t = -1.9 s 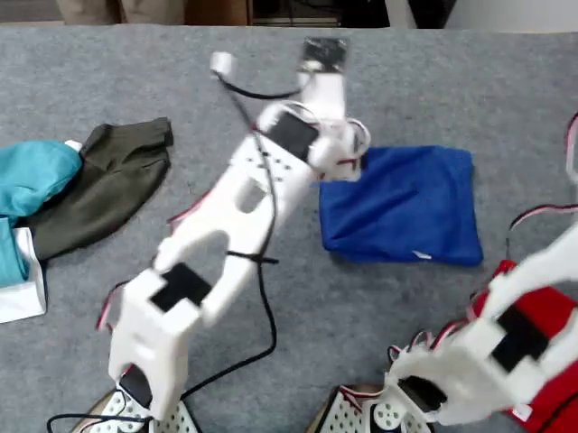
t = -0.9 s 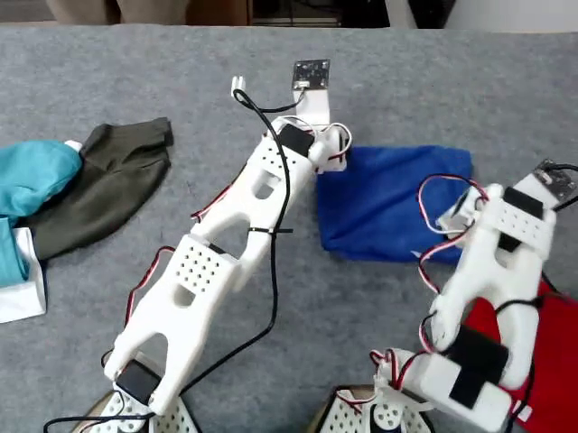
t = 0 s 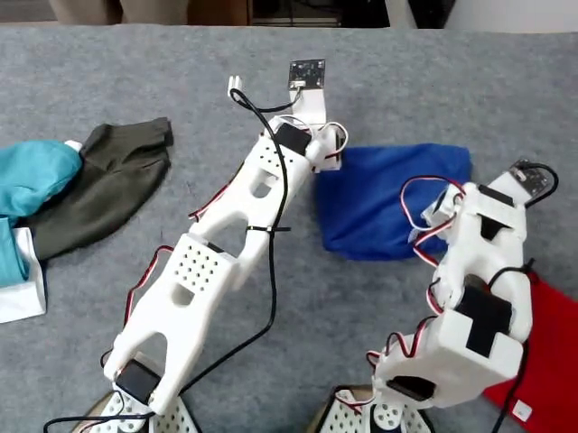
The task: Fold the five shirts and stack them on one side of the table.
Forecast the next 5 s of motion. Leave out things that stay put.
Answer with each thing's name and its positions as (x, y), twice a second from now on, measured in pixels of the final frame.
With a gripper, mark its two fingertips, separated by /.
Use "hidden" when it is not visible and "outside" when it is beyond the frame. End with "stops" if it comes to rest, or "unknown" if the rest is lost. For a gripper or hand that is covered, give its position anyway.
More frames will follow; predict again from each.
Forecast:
folded blue shirt: (396, 202) (394, 201) (393, 199) (440, 224) (510, 290) (539, 328) (540, 334) stops
teal printed shirt: (25, 197) (25, 197) (25, 197) (25, 197) (25, 197) (25, 197) (25, 197) (25, 194) (24, 188) (24, 183) (58, 162)
white shirt: (20, 284) (20, 284) (20, 284) (20, 284) (20, 284) (20, 284) (20, 284) (19, 279) (17, 271) (15, 263) (71, 210)
left gripper: (319, 162)/(329, 161) (307, 157)/(324, 151) (295, 151)/(319, 140) (252, 113)/(285, 97) (201, 95)/(238, 76) (142, 88)/(180, 67) (47, 95)/(82, 75) outside outside outside outside
right gripper: (450, 230)/(461, 240) (452, 228)/(462, 237) (455, 226)/(463, 234) (501, 246)/(509, 253) outside outside outside outside outside (562, 334)/(571, 343) (558, 330)/(567, 340)

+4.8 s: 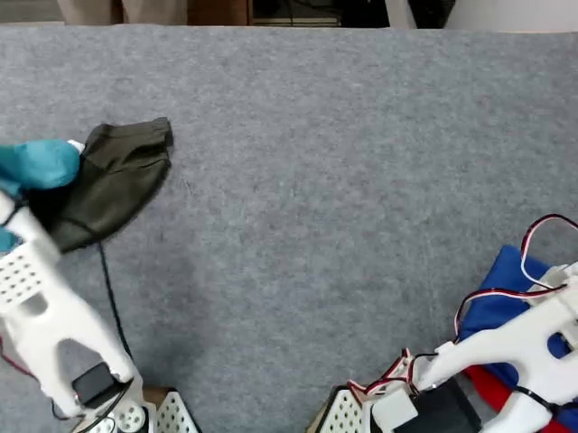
teal printed shirt: (25, 180) (107, 133) (22, 122) hidden hidden hidden (7, 152) (4, 185) hidden hidden hidden
white shirt: (14, 244) (155, 161) (45, 122) hidden hidden hidden (10, 178) (8, 186) (6, 184) stops
right gripper: (558, 330)/(567, 340) (558, 330)/(567, 340) (558, 330)/(567, 340) (549, 319)/(559, 330) (540, 308)/(550, 320) (533, 300)/(544, 312) (533, 300)/(544, 312) (532, 299)/(543, 311) (527, 296)/(538, 308) (522, 292)/(534, 305) (522, 292)/(534, 305)

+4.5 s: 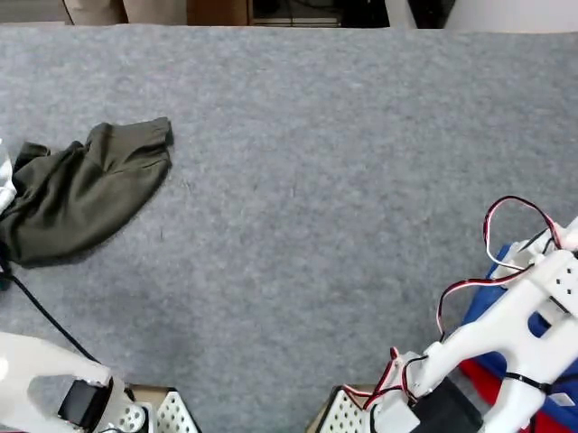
right gripper: (522, 292)/(534, 305) (522, 292)/(534, 305) (522, 292)/(534, 305) (520, 291)/(532, 303) (513, 288)/(525, 300) (508, 289)/(521, 301) (506, 288)/(518, 300) stops

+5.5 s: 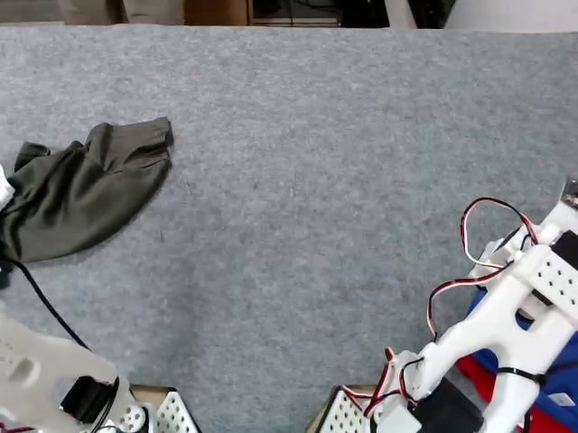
teal printed shirt: hidden hidden hidden hidden hidden hidden hidden (30, 50) (43, 103) (56, 156) (66, 175)
white shirt: (5, 189) hidden hidden hidden hidden hidden (18, 138) (24, 152) (27, 152) (30, 153) (32, 157)
right gripper: (503, 288)/(516, 300) (494, 277)/(507, 288) (479, 258)/(492, 268) (432, 233)/(447, 239) (404, 231)/(419, 235) (381, 245)/(396, 249) stops

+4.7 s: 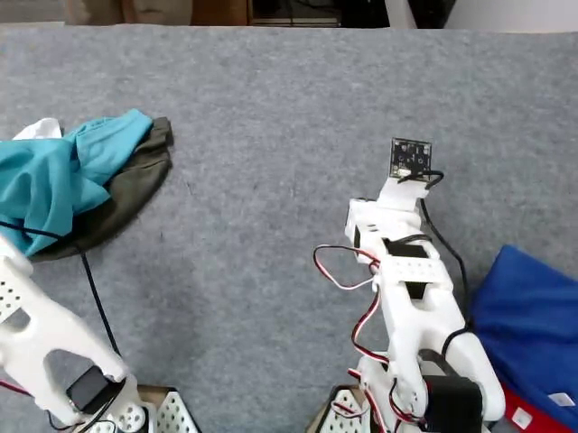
teal printed shirt: (61, 177) (70, 173) (116, 180) (171, 192) (181, 202) (181, 202) (199, 199) (269, 173) (294, 168) (293, 169) (291, 185)
white shirt: (32, 153) (32, 160) (37, 166) (42, 168) (38, 162) stops
left gripper: outside (45, 137)/(54, 133) (137, 170)/(148, 168) (231, 201)/(251, 196) (147, 168)/(191, 144) (72, 182)/(104, 154) (97, 181)/(128, 156) (156, 173)/(183, 144) (181, 180)/(205, 156) (186, 181)/(198, 170) (172, 196)/(181, 190)
right gripper: (379, 248)/(394, 252) (379, 248)/(394, 252) (397, 213)/(415, 215) (399, 166)/(422, 164) (297, 152)/(322, 141) (203, 184)/(219, 171) (247, 175)/(256, 169) (364, 146)/(372, 142) (423, 138)/(445, 130) (377, 147)/(398, 138) (375, 179)/(392, 173)

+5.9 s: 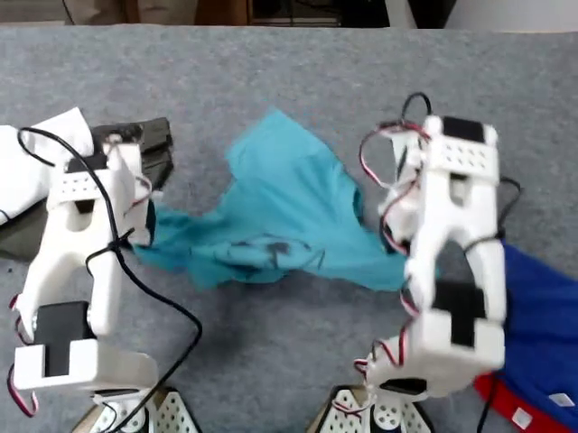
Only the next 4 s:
teal printed shirt: (289, 221) (284, 237) (278, 253) (278, 253) (278, 253) (280, 252) (284, 239) (305, 244) (305, 246)
left gripper: (141, 230)/(151, 227) (132, 237)/(142, 235) (124, 244)/(133, 243) (124, 244)/(133, 243) (124, 244)/(133, 243) (124, 244)/(133, 243) (128, 233)/(138, 230) (146, 215)/(175, 198) (163, 181)/(196, 164)
right gripper: (403, 245)/(412, 245) (372, 207)/(389, 203) (341, 170)/(367, 161) (282, 147)/(304, 141) (288, 145)/(299, 142) (297, 142)/(305, 139) (329, 120)/(338, 118) (432, 135)/(440, 137) (423, 159)/(433, 161)

